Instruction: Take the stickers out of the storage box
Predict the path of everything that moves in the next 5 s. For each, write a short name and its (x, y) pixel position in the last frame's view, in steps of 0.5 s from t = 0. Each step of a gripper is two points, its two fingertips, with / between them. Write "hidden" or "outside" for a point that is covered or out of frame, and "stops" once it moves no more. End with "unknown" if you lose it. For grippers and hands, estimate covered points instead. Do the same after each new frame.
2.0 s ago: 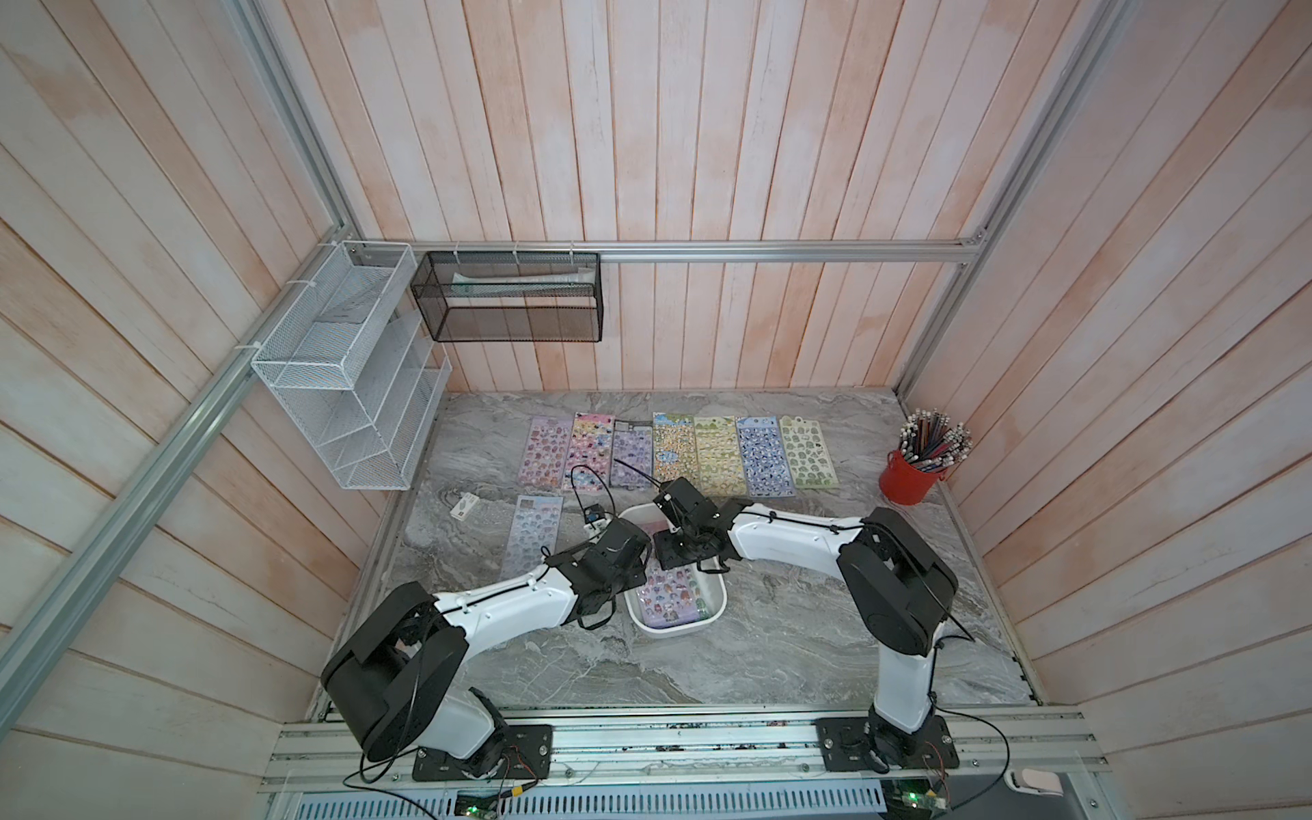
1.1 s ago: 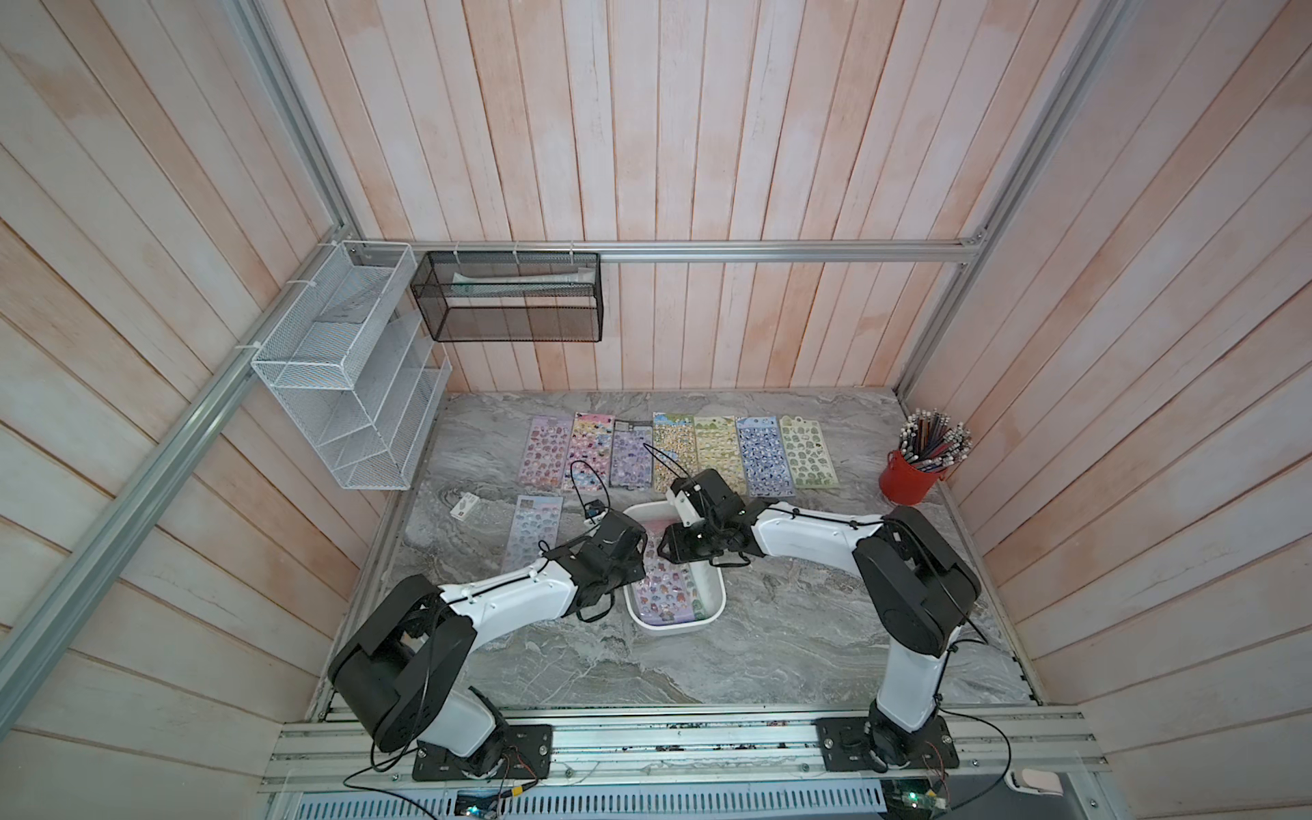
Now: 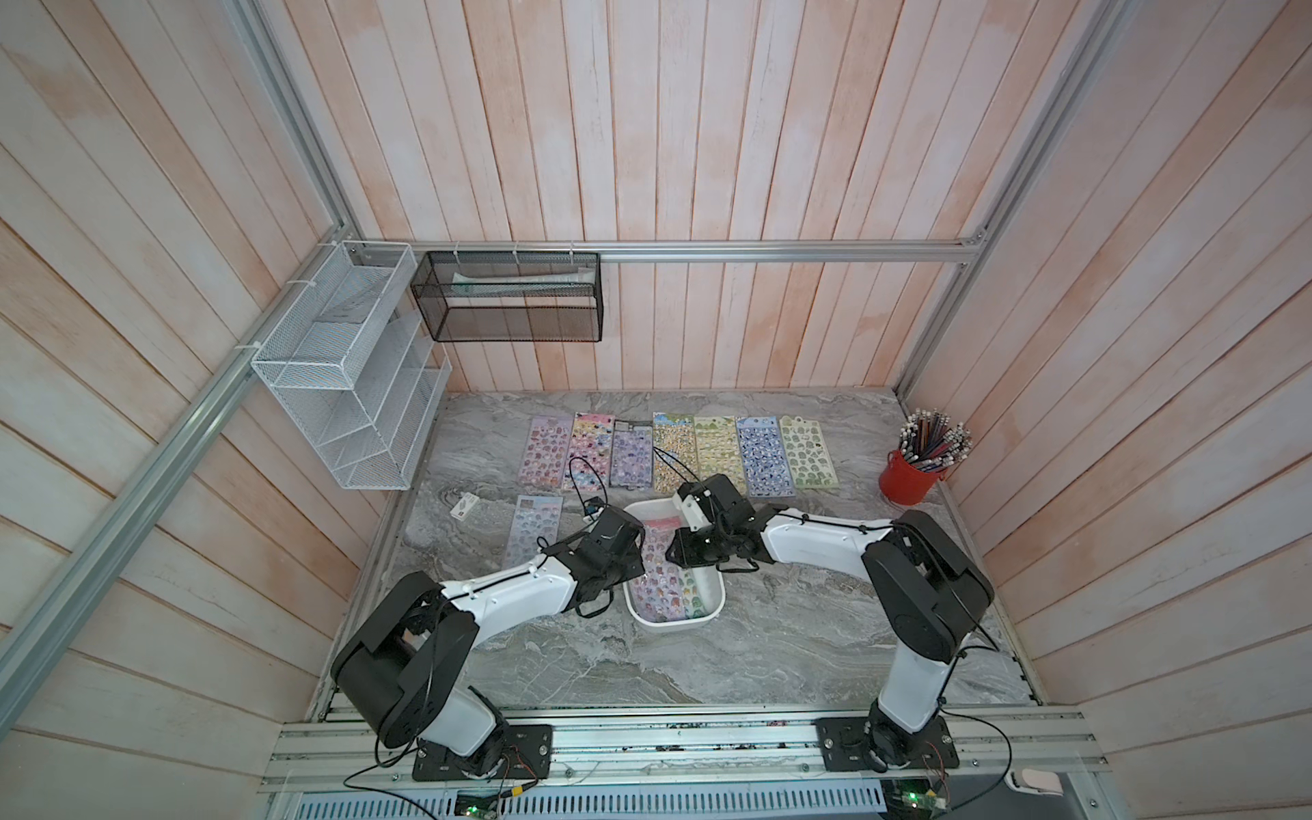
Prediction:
robot's right gripper: (667, 557)/(675, 556) (660, 548)/(678, 546) (655, 542)/(678, 538) (660, 535)/(675, 533) (662, 531)/(669, 530) (671, 536)/(671, 536) (680, 538)/(681, 538) (672, 541)/(683, 539) stops

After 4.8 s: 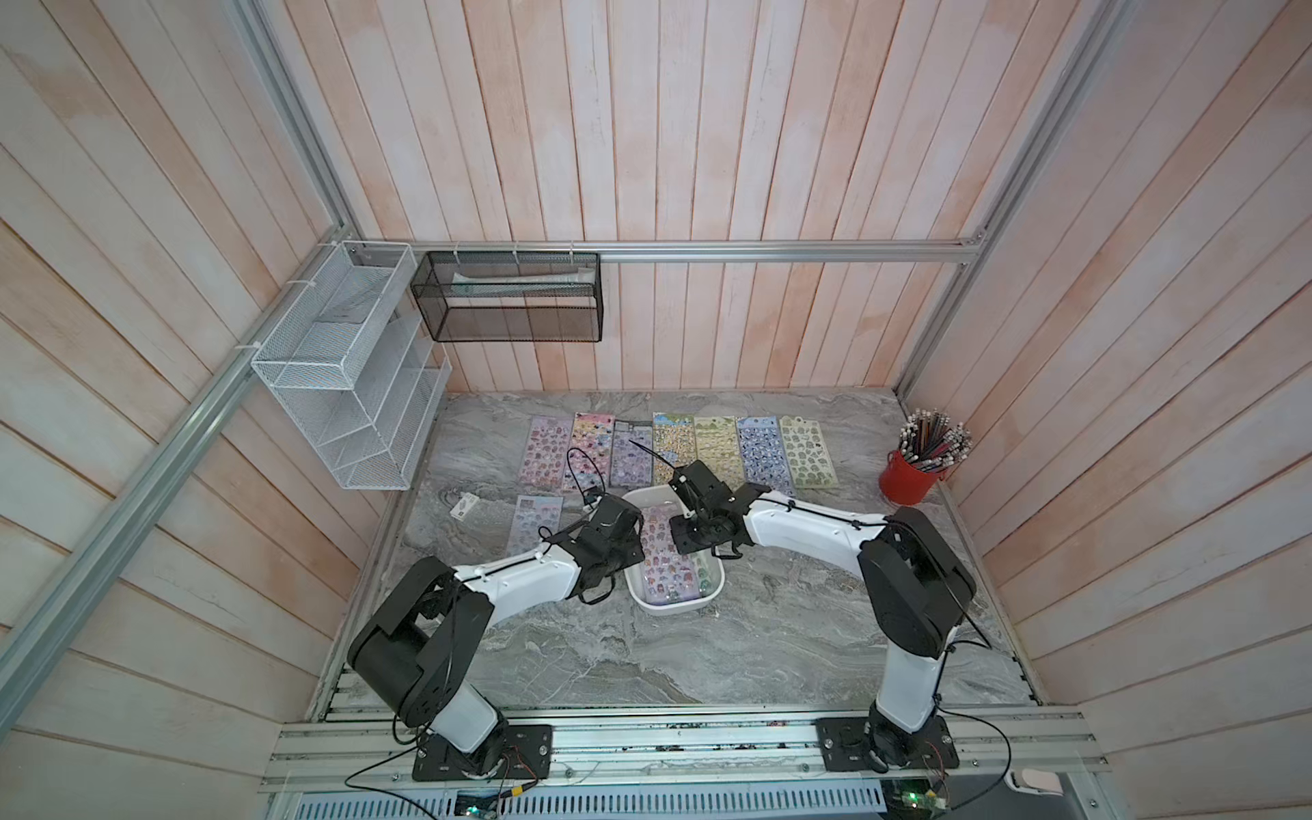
white storage box: (670, 549) (670, 549) (670, 548) (672, 546) (675, 544) (676, 543) (667, 535) (636, 506) (549, 475) (536, 456) (542, 458)
pink-purple sticker sheet: (666, 553) (664, 552) (661, 551) (660, 550) (664, 548) (668, 547) (671, 538) (705, 494) (708, 509) (638, 541) (603, 540)
green sticker sheet: (679, 553) (679, 552) (679, 551) (675, 550) (677, 548) (679, 547) (669, 541) (643, 516) (556, 486) (546, 468) (552, 471)
red and blue sticker sheet: hidden hidden hidden hidden hidden hidden hidden (636, 504) (552, 480) (543, 460) (550, 463)
robot's left gripper: (626, 547)/(628, 545) (623, 545)/(625, 544) (624, 543)/(626, 542) (623, 542)/(626, 541) (627, 536)/(630, 535) (627, 537)/(629, 536) (621, 535)/(624, 535) (594, 508)/(597, 507) (502, 488)/(505, 486) (488, 465)/(491, 463) (495, 468)/(498, 466)
robot's right gripper: (677, 539)/(693, 534) (665, 546)/(685, 541) (660, 545)/(685, 539) (657, 544)/(678, 540) (661, 538)/(676, 539) (667, 537)/(676, 538) (676, 537)/(677, 537) (720, 483)/(720, 483) (725, 495)/(725, 495) (644, 533)/(645, 533) (614, 527)/(614, 528)

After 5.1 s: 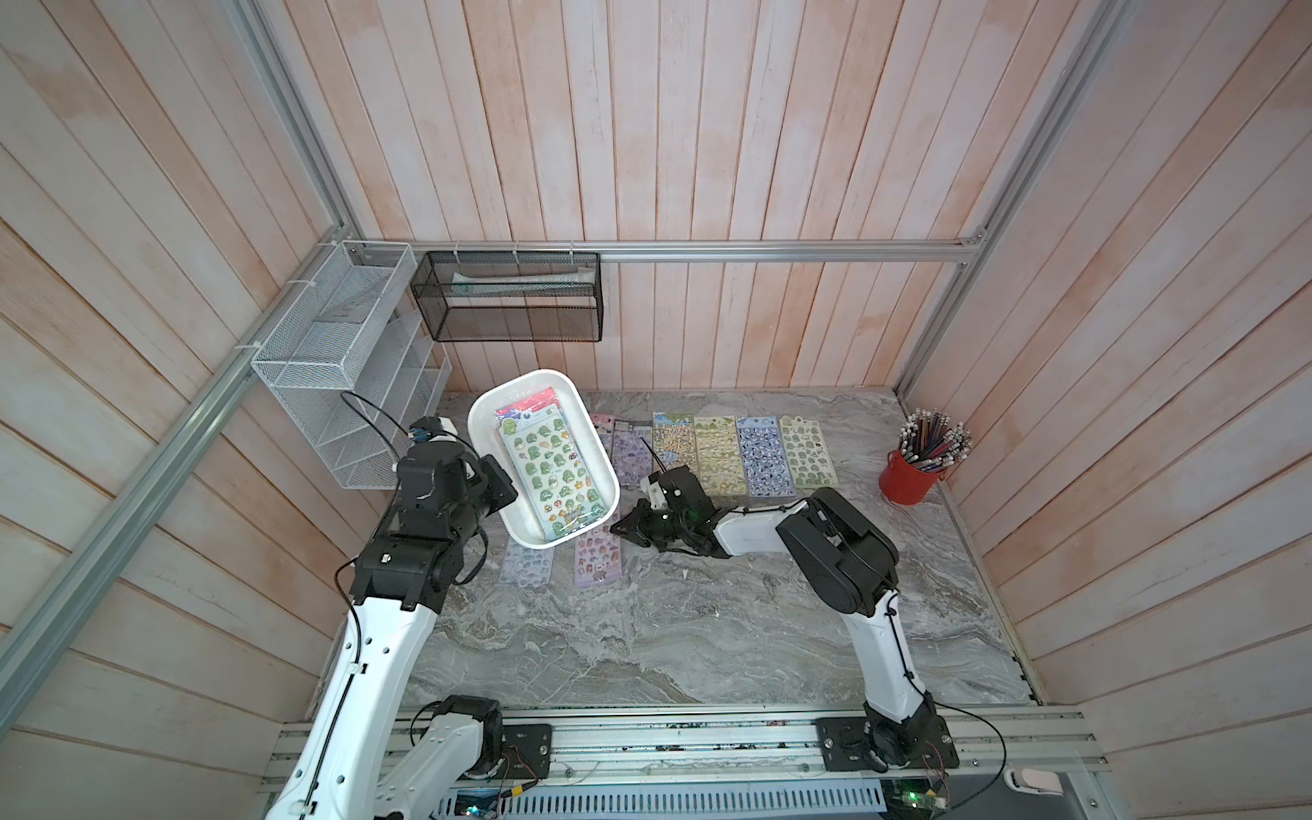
white storage box: (543, 459) (549, 467) (572, 484) (640, 522) (689, 561) stops
green sticker sheet: (554, 471) (560, 478) (580, 492) (643, 532) (689, 572) (690, 569) stops
red and blue sticker sheet: (551, 463) (560, 471) (578, 488) (643, 527) (689, 566) stops
robot's left gripper: (497, 468)/(500, 466) (505, 475)/(508, 473) (528, 487)/(531, 486) (621, 519)/(624, 518) (649, 555)/(652, 554) (650, 550)/(653, 549) stops
robot's right gripper: (610, 531)/(610, 531) (598, 531)/(602, 534) (621, 521)/(633, 532) (736, 487)/(749, 495) (736, 519)/(745, 520) (705, 539)/(714, 538) (693, 548)/(706, 546) (684, 547)/(706, 543) (676, 546)/(701, 542) (681, 544)/(697, 544) (688, 543)/(698, 544)

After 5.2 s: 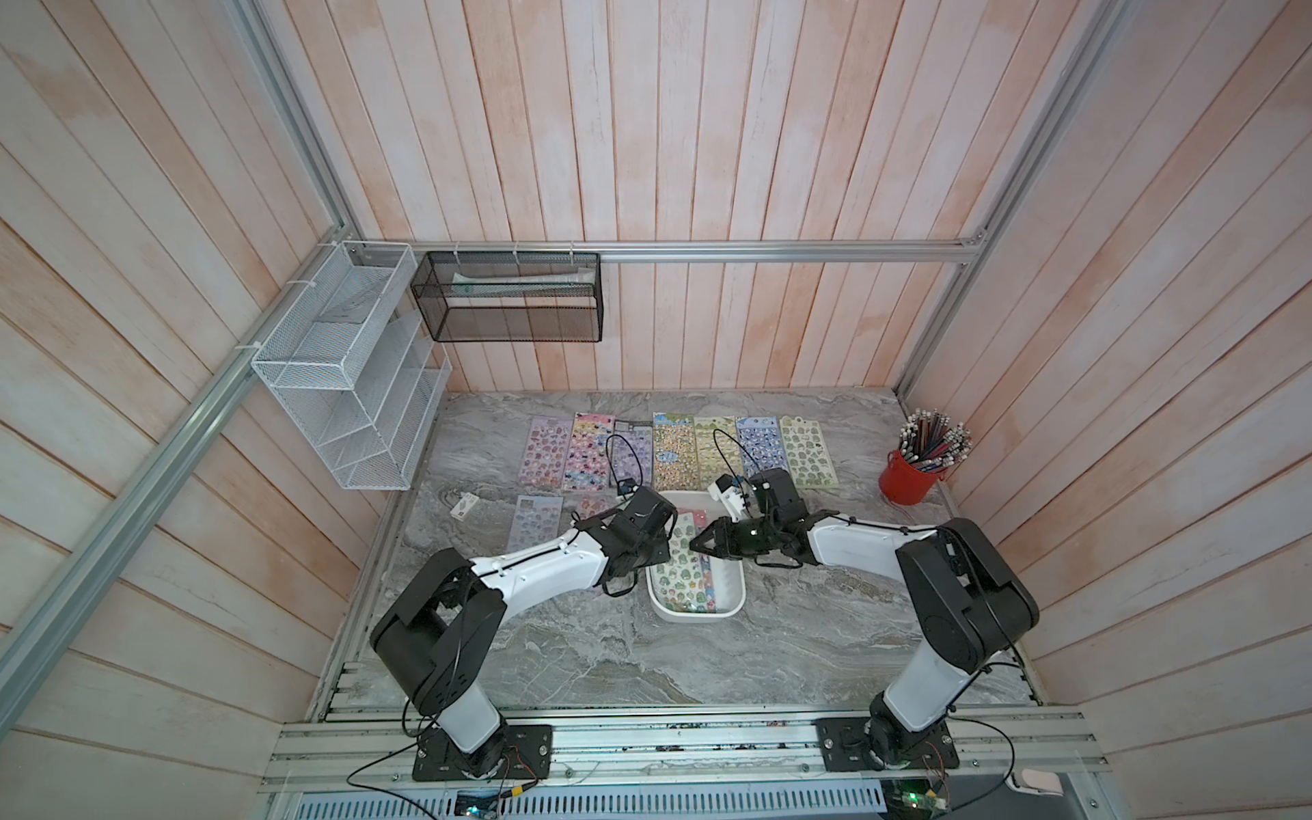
white storage box: (695, 556) (691, 547) (674, 523) (605, 493) (550, 469) (553, 466) (554, 463) (556, 461) stops
green sticker sheet: (685, 562) (687, 553) (724, 488) (707, 525) (686, 553) (649, 540) (638, 534) stops
red and blue sticker sheet: (693, 560) (689, 553) (670, 529) (605, 499) (554, 475) (557, 470) (559, 468) (560, 465) stops
robot's left gripper: (649, 544)/(652, 544) (646, 542)/(648, 541) (628, 519)/(631, 518) (525, 484)/(528, 483) (501, 475)/(504, 473) (504, 470)/(507, 468) (507, 466)/(510, 465) (507, 466)/(510, 465) (509, 466)/(512, 464) stops
robot's right gripper: (691, 546)/(696, 547) (699, 536)/(700, 536) (748, 472)/(748, 472) (777, 468)/(777, 468) (701, 543)/(702, 543) (663, 522)/(663, 522) (653, 519)/(653, 519) (650, 518)/(651, 518) (660, 530)/(660, 530) stops

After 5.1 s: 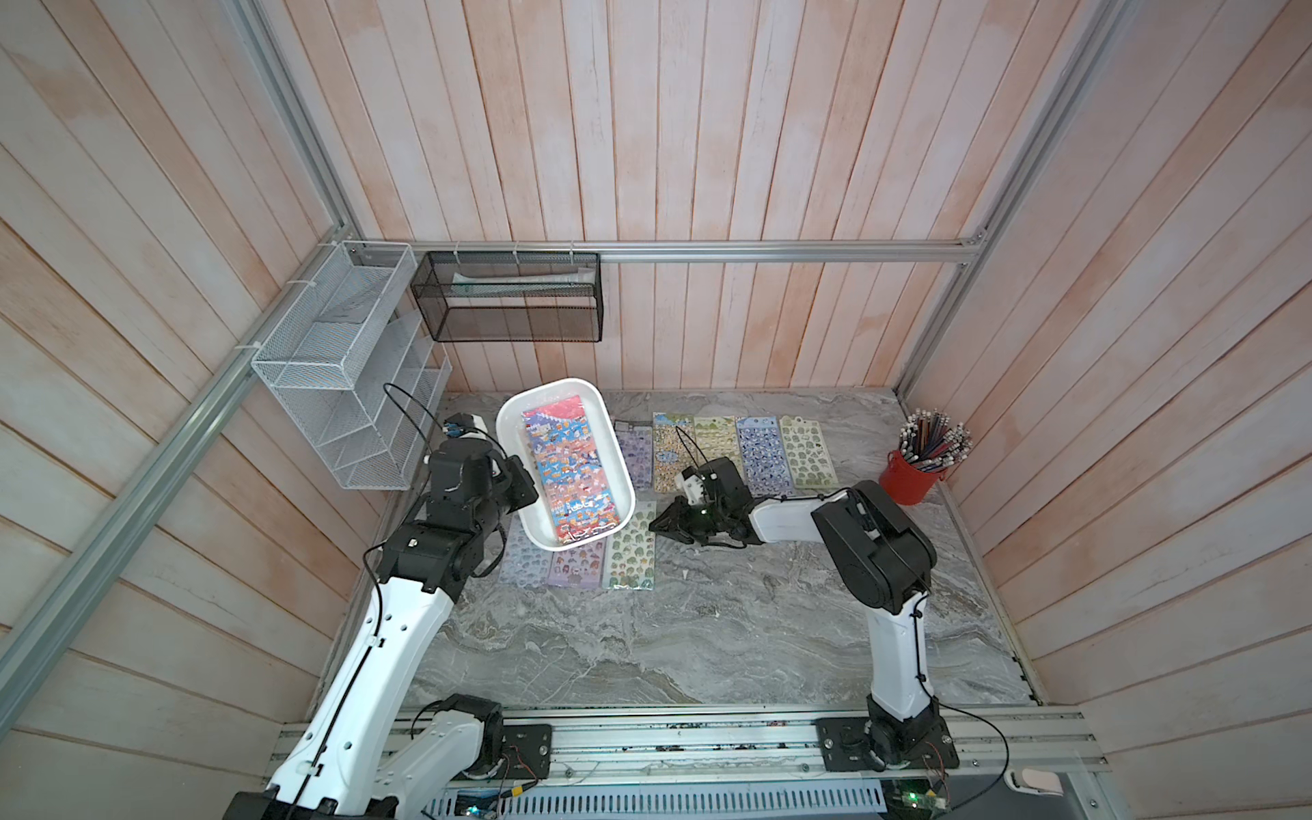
white storage box: (566, 465) (607, 476) (681, 514) (702, 529) (705, 534) stops
red and blue sticker sheet: (570, 469) (609, 481) (681, 520) (700, 535) (701, 540) (700, 545) (699, 551) (699, 550) (699, 551) (702, 548) (714, 531)
robot's left gripper: (519, 468)/(522, 467) (551, 471)/(554, 470) (642, 502)/(645, 501) (659, 529)/(662, 528) (659, 526)/(662, 525) (665, 535)/(667, 534) stops
robot's right gripper: (649, 528)/(654, 531) (664, 510)/(679, 519) (771, 479)/(798, 492) (755, 493)/(774, 495) (722, 524)/(737, 525) (710, 529)/(725, 528) (693, 535)/(718, 531) (691, 530)/(711, 528) (702, 529)/(713, 530) (710, 534)/(712, 535) (719, 519)/(719, 519)

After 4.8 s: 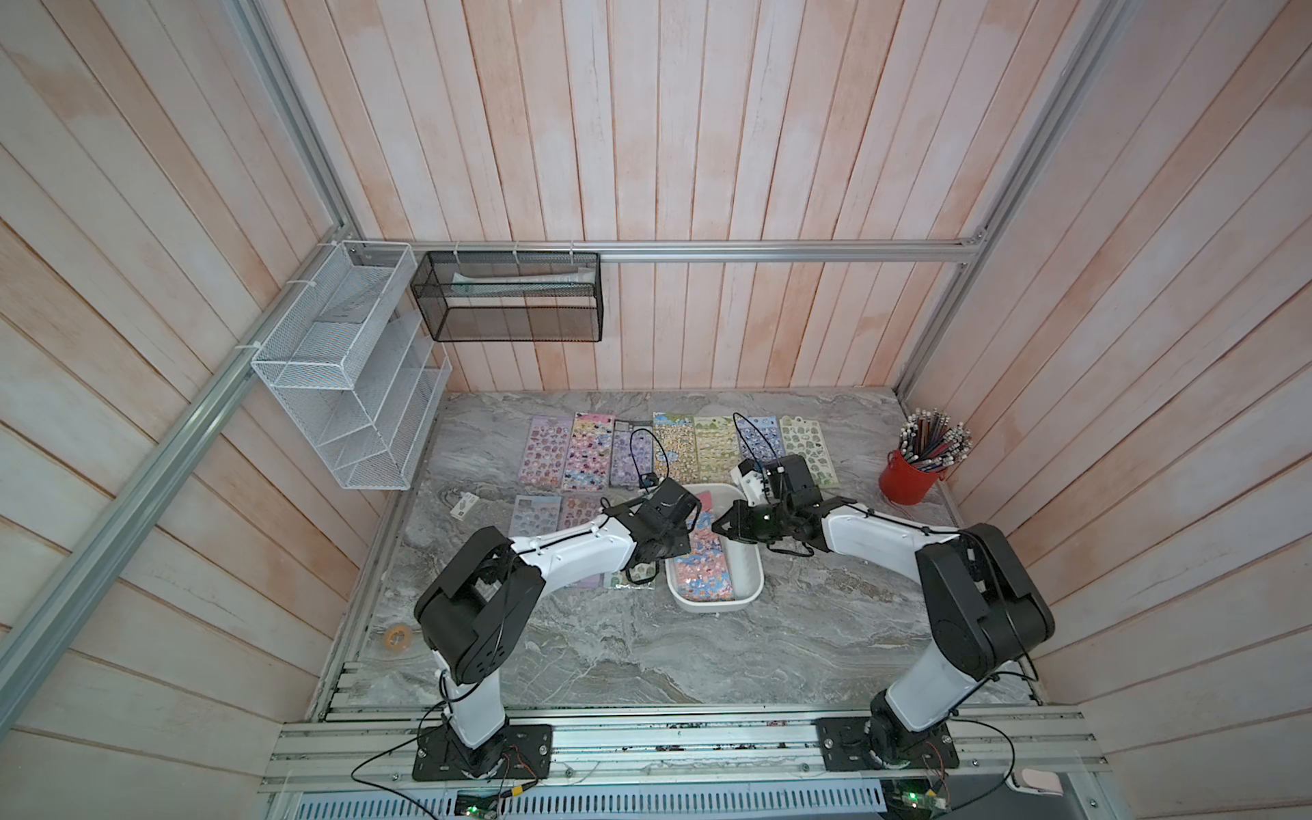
white storage box: (713, 547) (702, 530) (623, 488) (589, 493) (568, 496) (568, 496) (570, 496) (656, 510) (742, 525) (768, 535) (774, 538)
red and blue sticker sheet: (703, 545) (730, 511) (769, 492) (728, 533) (697, 553) (683, 543) stops
pale multicoloured sticker sheet: hidden (694, 541) (619, 500) (587, 505) (568, 508) (568, 508) (570, 508) (654, 523) (738, 537) (760, 544) (766, 546)
robot's left gripper: (668, 540)/(671, 539) (661, 523)/(664, 522) (577, 490)/(580, 489) (523, 494)/(526, 493) (522, 498)/(525, 497) (522, 498)/(524, 497) (525, 498)/(528, 497) (593, 510)/(596, 510) (699, 516)/(702, 516) (728, 528)/(731, 528) (728, 533)/(730, 533)
robot's right gripper: (713, 528)/(713, 528) (751, 485)/(751, 485) (792, 468)/(792, 468) (729, 526)/(729, 526) (713, 533)/(713, 533) (702, 521)/(702, 522) (695, 521)/(701, 524) (742, 486)/(749, 492) (797, 481)/(802, 484) (775, 517)/(777, 517) (769, 545)/(777, 546)

